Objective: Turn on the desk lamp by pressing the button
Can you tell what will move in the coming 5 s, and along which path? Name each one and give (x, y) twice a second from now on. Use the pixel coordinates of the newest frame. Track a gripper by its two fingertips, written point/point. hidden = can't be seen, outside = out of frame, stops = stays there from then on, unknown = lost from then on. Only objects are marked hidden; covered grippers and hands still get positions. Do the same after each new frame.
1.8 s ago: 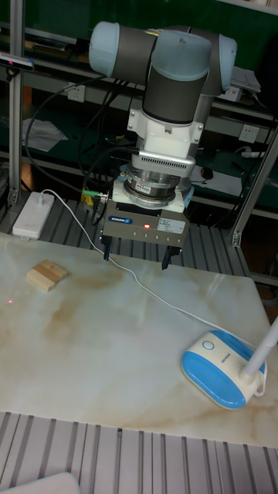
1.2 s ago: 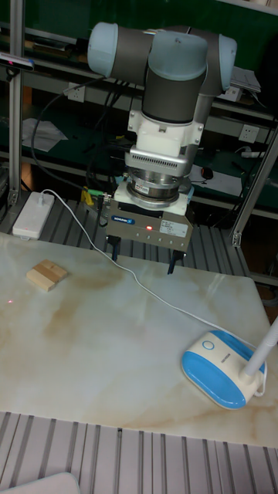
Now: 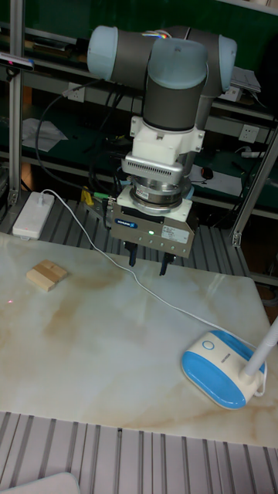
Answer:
black two-finger gripper: (132, 266)/(162, 275) (134, 269)/(155, 275) (137, 272)/(148, 275) (138, 270)/(144, 272) (137, 264)/(143, 266) (136, 264)/(142, 266) (138, 273)/(143, 275) (139, 281)/(145, 283) (141, 285)/(147, 288) (140, 287)/(146, 289) (147, 290)/(153, 292)

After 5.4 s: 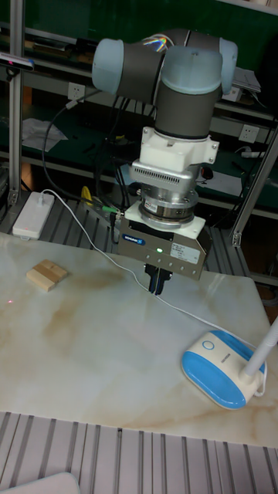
black two-finger gripper: (152, 293)/(158, 295) (161, 294)/(168, 295) (173, 295)/(180, 297) (184, 295)/(191, 297) (198, 296)/(204, 297) (203, 297)/(212, 300) (198, 301)/(211, 304) (195, 303)/(208, 306) (194, 297)/(207, 300) (196, 293)/(209, 296) (199, 294)/(212, 296)

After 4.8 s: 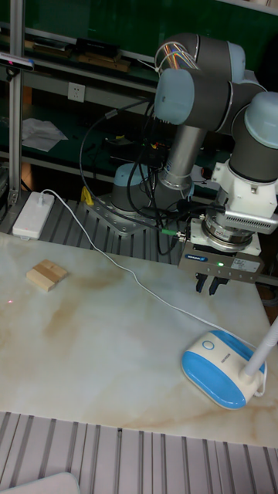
black two-finger gripper: (199, 292)/(212, 295) (200, 296)/(213, 299) (201, 304)/(214, 306) (201, 315)/(214, 318) (198, 323)/(211, 326) (196, 331)/(208, 334) (195, 336)/(207, 339) (196, 339)/(208, 341) (196, 341)/(208, 344) (196, 343)/(208, 345) (194, 343)/(207, 344)

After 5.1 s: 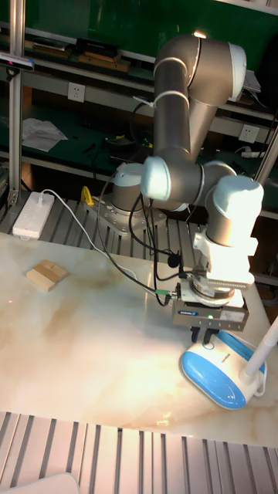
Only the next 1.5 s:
black two-finger gripper: (194, 342)/(206, 344) (180, 330)/(196, 332) (166, 318)/(186, 320) (156, 309)/(178, 310)

